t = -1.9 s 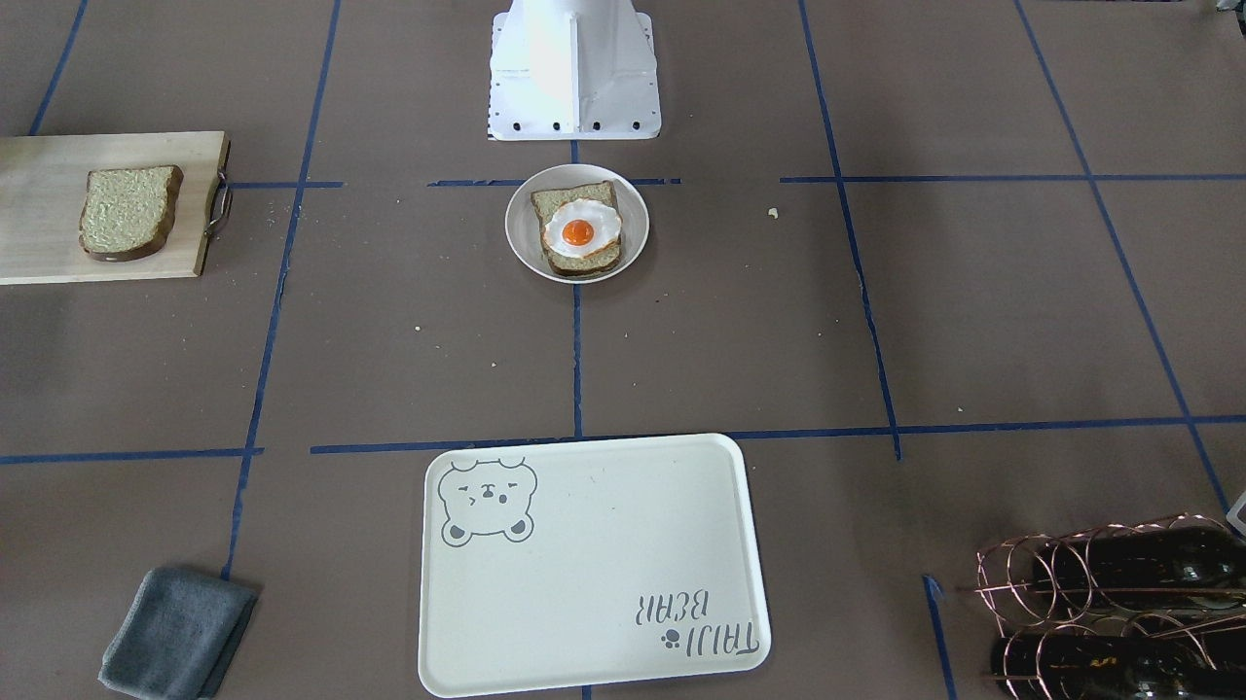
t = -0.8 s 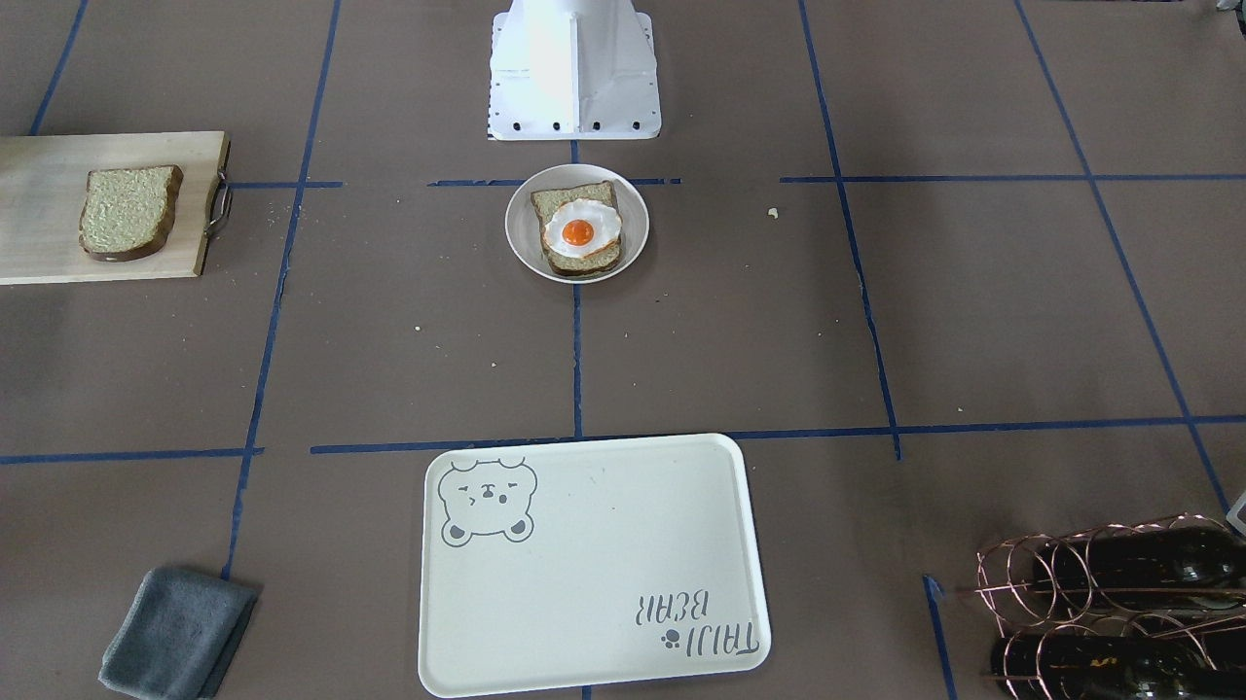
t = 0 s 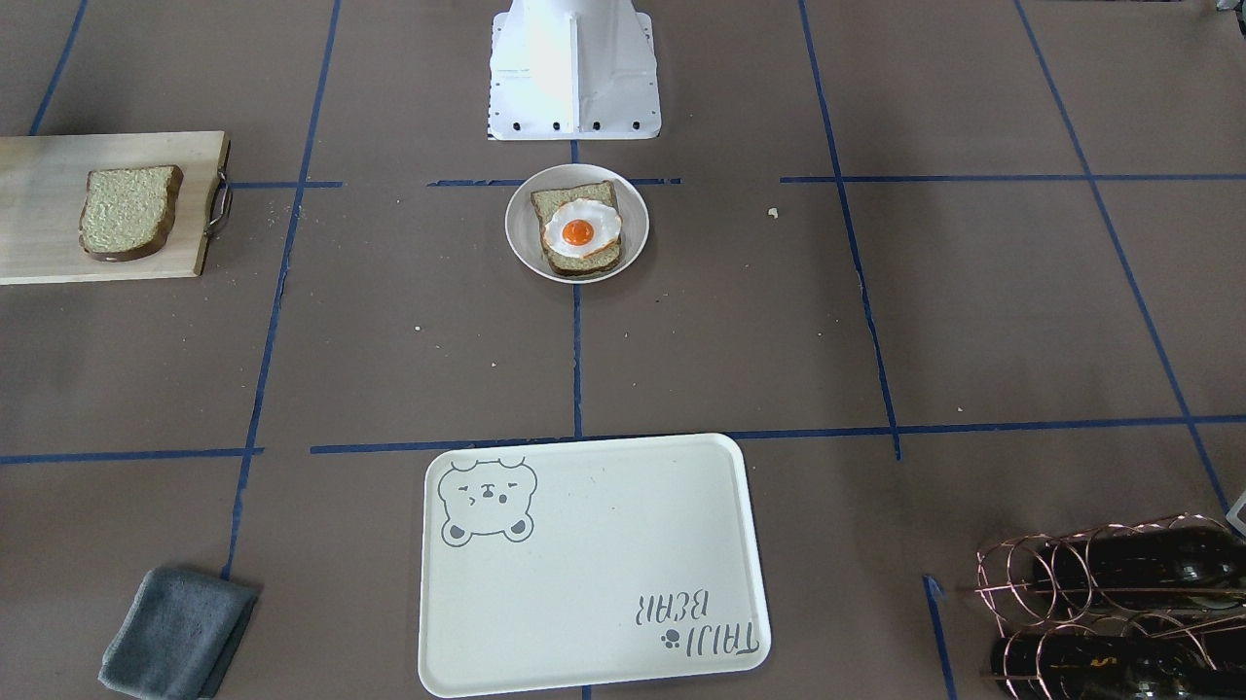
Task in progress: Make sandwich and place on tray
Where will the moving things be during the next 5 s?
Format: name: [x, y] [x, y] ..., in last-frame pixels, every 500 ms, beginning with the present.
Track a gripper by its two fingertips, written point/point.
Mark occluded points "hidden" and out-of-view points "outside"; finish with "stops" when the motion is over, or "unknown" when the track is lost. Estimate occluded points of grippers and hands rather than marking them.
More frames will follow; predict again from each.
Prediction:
plain bread slice: [130, 212] [130, 212] [130, 212] [130, 212] [130, 212] [130, 212] [132, 211] [143, 207] [153, 202] [185, 214] [278, 233]
robot's right gripper: outside [27, 179]/outside [66, 188]/[12, 203] [83, 202]/[38, 216] [97, 217]/[61, 228] [105, 220]/[70, 230] [104, 227]/[78, 234] [97, 230]/[93, 231] [110, 220]/[107, 221] [131, 221]/[130, 222] [223, 252]/[222, 254]

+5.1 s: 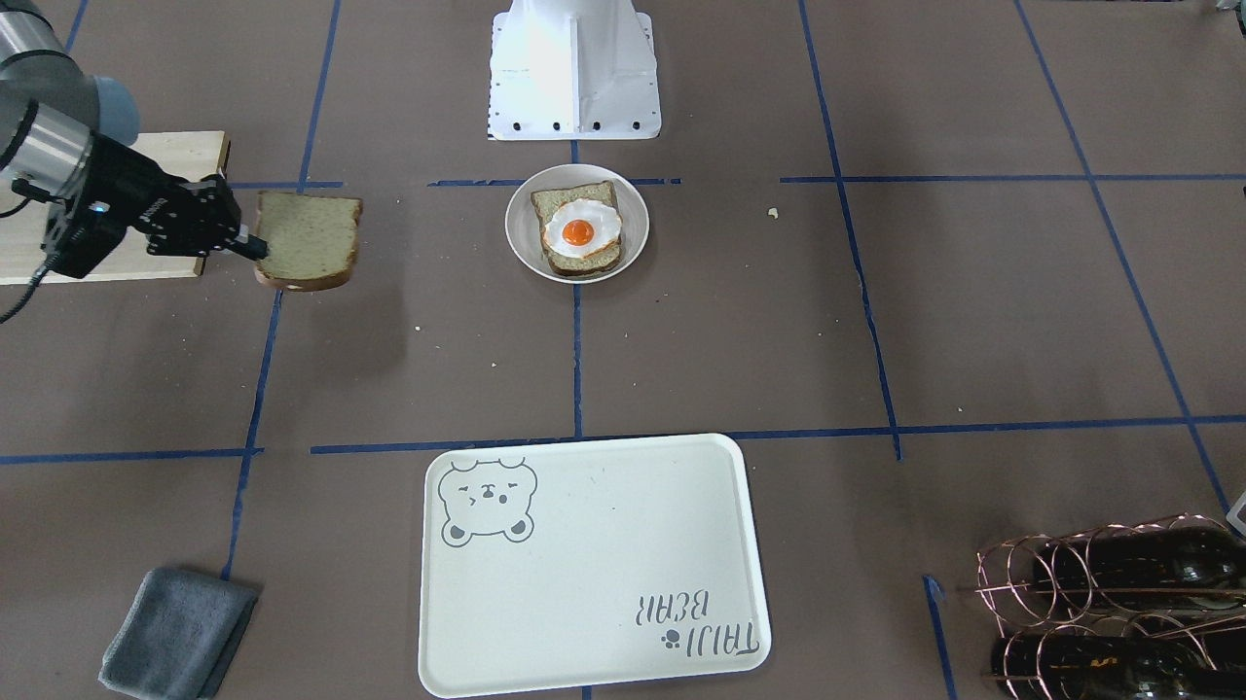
plain bread slice: [308, 239] [414, 224] [519, 210] [571, 204] [568, 209] stops
robot's left gripper: outside outside outside outside outside outside outside outside outside/[1225, 257] [1032, 276]/[962, 228] [801, 250]/[737, 223]
robot's right gripper: [273, 255]/[272, 257] [447, 240]/[445, 241] [539, 211]/[537, 212] [538, 219]/[537, 220] [540, 229]/[535, 232] [521, 269]/[475, 283] [402, 328]/[327, 345] [164, 351]/[76, 378] outside outside outside

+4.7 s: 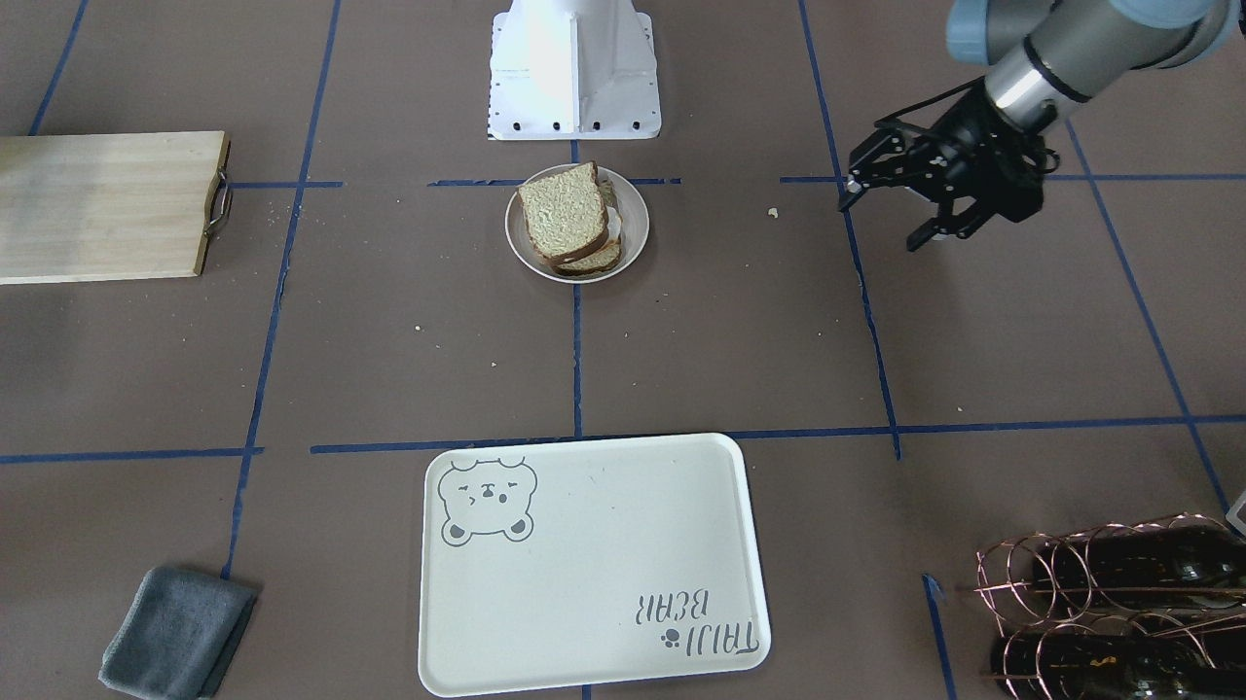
plain bread slice: [565, 212] [565, 212] [565, 212] [565, 212] [563, 214] [561, 218] [551, 236] [549, 296] [553, 390] [561, 509] [566, 564]
round white plate: [576, 224] [576, 224] [576, 224] [576, 224] [576, 225] [574, 227] [567, 246] [568, 306] [576, 401] [591, 526] [598, 582]
bread slice with egg: [578, 227] [578, 227] [578, 227] [578, 227] [578, 229] [576, 231] [569, 250] [570, 311] [577, 407] [591, 529] [598, 584]
fried egg: [582, 227] [582, 227] [582, 227] [582, 227] [582, 229] [580, 231] [573, 250] [574, 310] [581, 405] [594, 528] [601, 584]
robot's left gripper: [915, 259]/[850, 220] [737, 250]/[676, 231] [670, 259]/[641, 255] [654, 245]/[631, 242] [646, 237]/[630, 235] [639, 237]/[637, 236] [633, 238]/[630, 238] [648, 336]/[645, 336] [658, 504]/[654, 504] [676, 583]/[672, 583] [695, 600]/[661, 595]

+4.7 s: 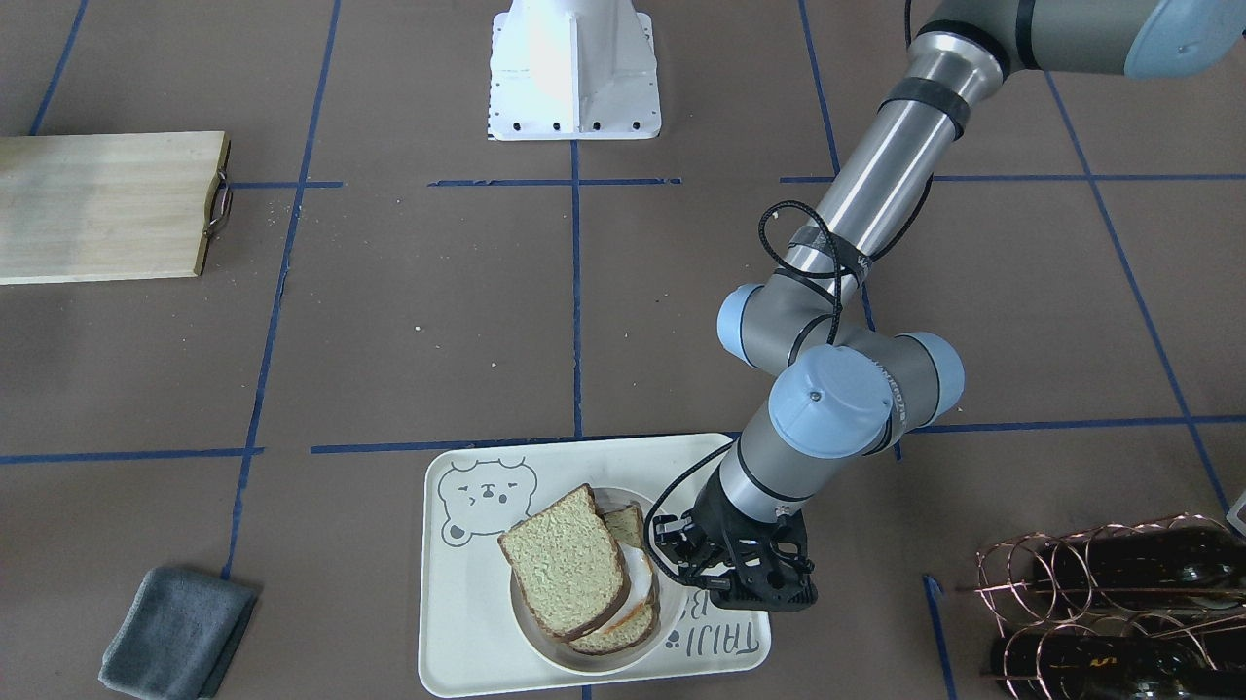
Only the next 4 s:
robot's left gripper: [682, 594]/[676, 594] [722, 588]/[651, 576] [820, 452]/[737, 431] [1040, 349]/[942, 322] outside/[1200, 258] outside outside outside outside

